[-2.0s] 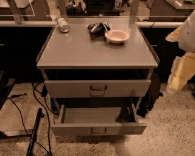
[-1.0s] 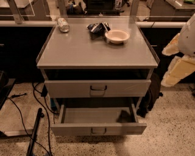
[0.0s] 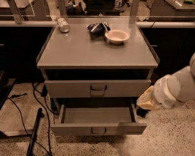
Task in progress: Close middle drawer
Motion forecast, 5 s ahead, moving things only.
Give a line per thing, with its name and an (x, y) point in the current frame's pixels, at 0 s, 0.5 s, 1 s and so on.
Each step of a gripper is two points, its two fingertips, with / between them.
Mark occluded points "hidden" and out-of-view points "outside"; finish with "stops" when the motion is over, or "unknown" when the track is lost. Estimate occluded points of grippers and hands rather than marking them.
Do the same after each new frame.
robot gripper: (137, 101)/(137, 104) (135, 101)/(135, 105) (136, 110)/(136, 113) (132, 120)/(132, 123) (129, 130)/(129, 134) (125, 138)/(126, 141) (123, 139)/(124, 142) (121, 138)/(121, 140) (119, 136)/(119, 138) (118, 135)/(119, 137) (118, 133)/(119, 135)

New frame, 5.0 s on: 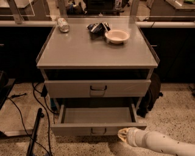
gray drawer with metal handle: (98, 117) (98, 117) (98, 115) (98, 113) (98, 110) (98, 107) stops
robot gripper: (118, 133)/(119, 135) (117, 129)/(117, 132) (116, 126)/(116, 128) (115, 121)/(116, 124) (115, 115)/(115, 118) (114, 111)/(114, 114) (114, 109)/(114, 112) (114, 109)/(115, 112) (116, 117)/(116, 120) (116, 126)/(117, 129) (116, 128)/(116, 130)

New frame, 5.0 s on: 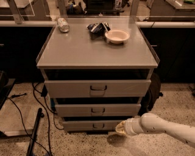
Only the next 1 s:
robot gripper: (116, 128)/(116, 130) (117, 123)/(117, 135) (120, 114)/(120, 145)

